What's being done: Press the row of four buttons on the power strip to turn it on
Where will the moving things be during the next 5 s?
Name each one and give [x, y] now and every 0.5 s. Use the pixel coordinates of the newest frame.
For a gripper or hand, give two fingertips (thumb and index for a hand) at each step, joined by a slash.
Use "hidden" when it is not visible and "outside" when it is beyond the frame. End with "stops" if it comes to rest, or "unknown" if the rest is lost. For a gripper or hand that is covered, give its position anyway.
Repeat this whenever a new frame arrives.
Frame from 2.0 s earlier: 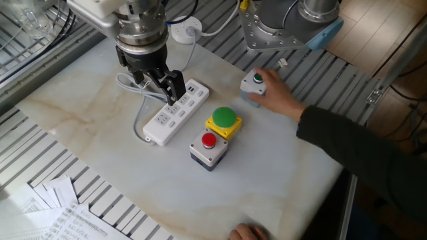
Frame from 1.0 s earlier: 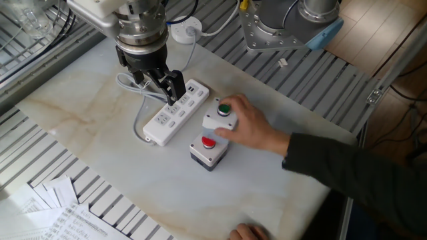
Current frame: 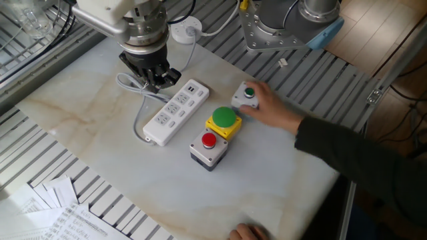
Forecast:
hand on the right: [240, 108]/[246, 83] [300, 149]/[302, 145] [305, 161]/[310, 155] [301, 156]/[308, 152] [303, 157]/[309, 153] stops
gripper: [157, 88]/[156, 88] [155, 97]/[154, 97] [154, 123]/[153, 123] [154, 121]/[154, 121] [161, 105]/[161, 105] [165, 100]/[165, 100] [164, 110]/[163, 110] [165, 122]/[165, 122] [165, 117]/[165, 117] [164, 120]/[163, 120] [168, 121]/[168, 121]

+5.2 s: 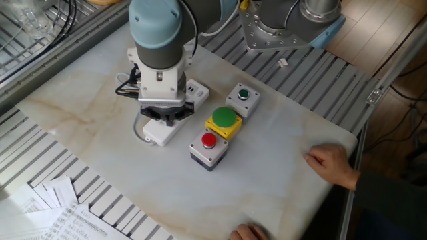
gripper: [170, 122]/[170, 122] [172, 126]/[171, 126] [173, 125]/[172, 125] [174, 115]/[174, 115] [182, 113]/[181, 113] [184, 114]/[183, 114] [182, 117]/[182, 117] [174, 107]/[173, 107] [185, 103]/[184, 103] [190, 100]/[189, 100] [192, 103]/[192, 103]

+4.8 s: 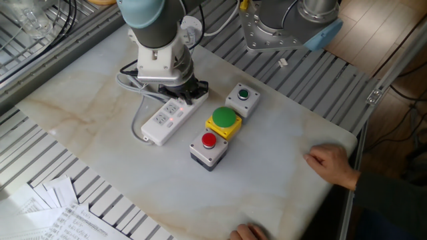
gripper: [191, 101]/[190, 101] [192, 104]/[192, 104] [182, 97]/[181, 97] [190, 91]/[190, 91] [198, 91]/[198, 91] [201, 95]/[201, 95] [201, 96]/[200, 96] [194, 87]/[194, 87] [199, 87]/[199, 87] [203, 91]/[202, 91] [203, 95]/[203, 95]

